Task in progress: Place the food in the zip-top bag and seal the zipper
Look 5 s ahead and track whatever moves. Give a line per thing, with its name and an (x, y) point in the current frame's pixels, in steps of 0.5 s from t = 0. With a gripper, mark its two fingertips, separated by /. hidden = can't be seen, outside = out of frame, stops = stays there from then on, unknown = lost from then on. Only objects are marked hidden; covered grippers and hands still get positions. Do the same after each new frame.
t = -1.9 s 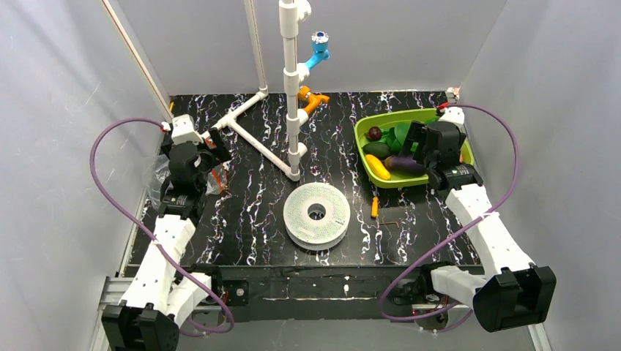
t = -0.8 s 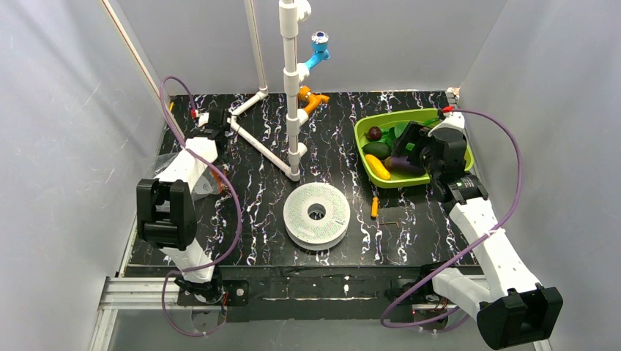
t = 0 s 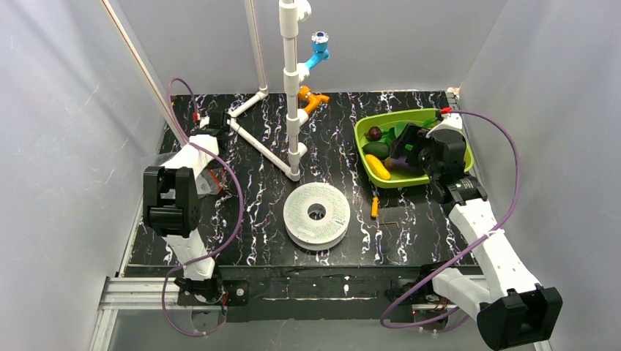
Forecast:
clear zip-top bag with orange zipper: (188, 176) (191, 175) (213, 174) (225, 184) (234, 188) (240, 190) (240, 193) (241, 195) (241, 198) (245, 193) (240, 195)
left gripper: (206, 141)/(222, 143) (211, 146)/(218, 147) (217, 168)/(222, 167) (223, 191)/(228, 189) (230, 197)/(235, 195) (237, 198)/(242, 196) (238, 198)/(243, 196) (239, 199)/(244, 197) (231, 201)/(236, 199) stops
right gripper: (391, 156)/(409, 166) (388, 158)/(406, 168) (365, 175)/(382, 181) (320, 203)/(336, 216) (275, 207)/(280, 223) (253, 193)/(254, 211) (253, 194)/(256, 210) (252, 195)/(257, 210) (262, 199)/(268, 211) (268, 201)/(275, 214) (307, 184)/(321, 199)

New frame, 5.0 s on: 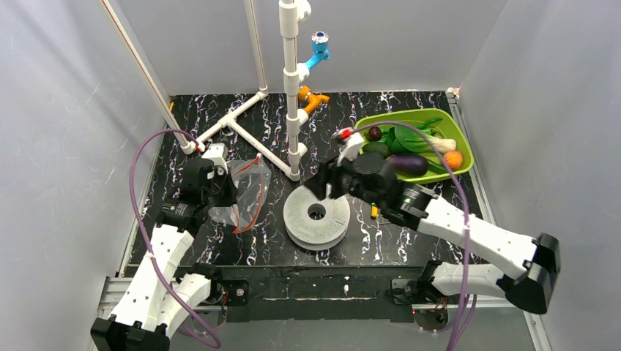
purple eggplant: (407, 165) (407, 165) (407, 165) (407, 165) (404, 163) (402, 161) (401, 160) (400, 164) (394, 162) stops
right gripper: (307, 184)/(321, 199) (366, 159)/(382, 170) (397, 144)/(413, 157) (405, 145)/(419, 163) (407, 149)/(423, 173) (409, 150)/(425, 175) (416, 148)/(428, 169) (417, 142)/(431, 169) (405, 152)/(416, 176) (403, 151)/(413, 175) (402, 153)/(409, 174)

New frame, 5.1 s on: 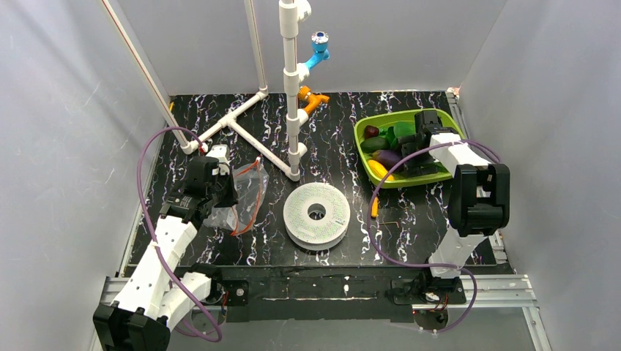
purple eggplant: (392, 163) (391, 161) (390, 160) (348, 165) (286, 173) (260, 170) (254, 185) (252, 197) (235, 203) stops
right gripper: (402, 153)/(408, 174) (398, 152)/(405, 172) (393, 152)/(403, 170) (350, 159)/(357, 181) (288, 169)/(292, 197) (260, 165)/(267, 192) (251, 176)/(259, 201) (251, 181)/(260, 206) (251, 189)/(259, 214) (281, 186)/(289, 206) (331, 164)/(342, 180)

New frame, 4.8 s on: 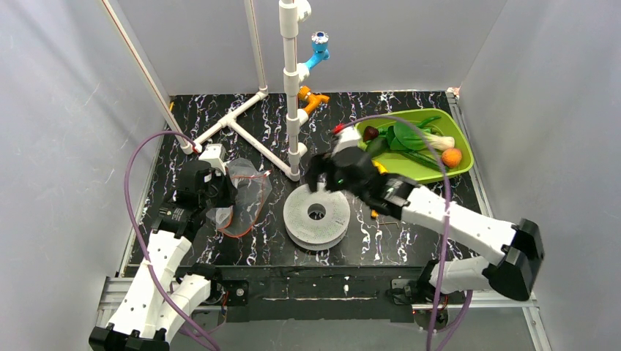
dark green avocado: (376, 146) (376, 146) (376, 146) (377, 147) (380, 147) (381, 147) (381, 146) (382, 145) (384, 145) (359, 164) (320, 189)
right gripper: (306, 175)/(313, 191) (360, 151)/(374, 167) (375, 144)/(394, 158) (370, 148)/(391, 165) (380, 141)/(395, 157) (379, 142)/(394, 154) (374, 143)/(391, 153) (374, 143)/(391, 152) (377, 143)/(392, 152) (356, 161)/(368, 172) (322, 183)/(330, 198)

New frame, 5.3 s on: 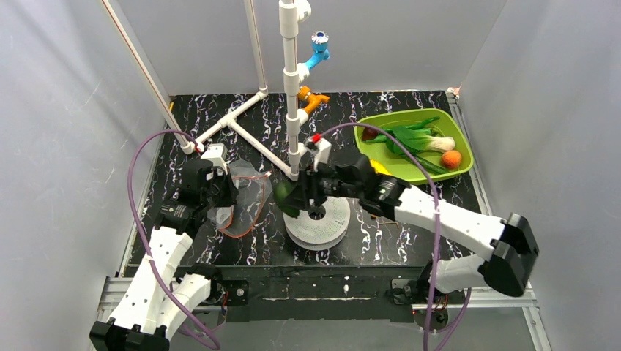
dark green avocado: (286, 199) (256, 202) (247, 195) (239, 198) (240, 192) stops
long green cucumber: (421, 162) (421, 162) (421, 162) (421, 162) (421, 162) (421, 162) (421, 162) (421, 162) (420, 162) (413, 166) (407, 169)
right gripper: (290, 193)/(297, 208) (258, 195)/(268, 208) (248, 188)/(261, 198) (252, 189)/(270, 196) (290, 184)/(304, 200) (361, 164)/(376, 183) (404, 146)/(418, 161) (425, 140)/(436, 152) (420, 147)/(433, 160) (416, 150)/(428, 164) (411, 153)/(424, 167)

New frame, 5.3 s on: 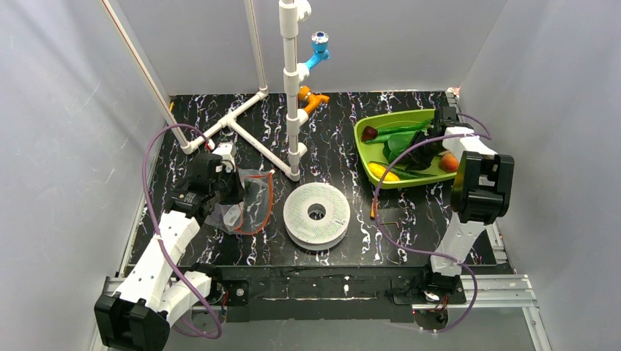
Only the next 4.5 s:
long green cucumber: (403, 171) (403, 169) (403, 169) (403, 166) (402, 160) (398, 147) (380, 148) (343, 203) (296, 215) (271, 212)
yellow squash: (383, 173) (385, 173) (385, 174) (394, 176) (395, 176) (395, 176) (396, 176) hidden (396, 176) (396, 176)
right gripper: (408, 155)/(421, 169) (399, 149)/(417, 171) (405, 157)/(417, 175) (405, 158)/(413, 171) (402, 153)/(410, 164) (397, 143)/(404, 152) (377, 148)/(384, 155) (340, 200)/(342, 209) (291, 212)/(295, 221) (266, 208)/(271, 217)

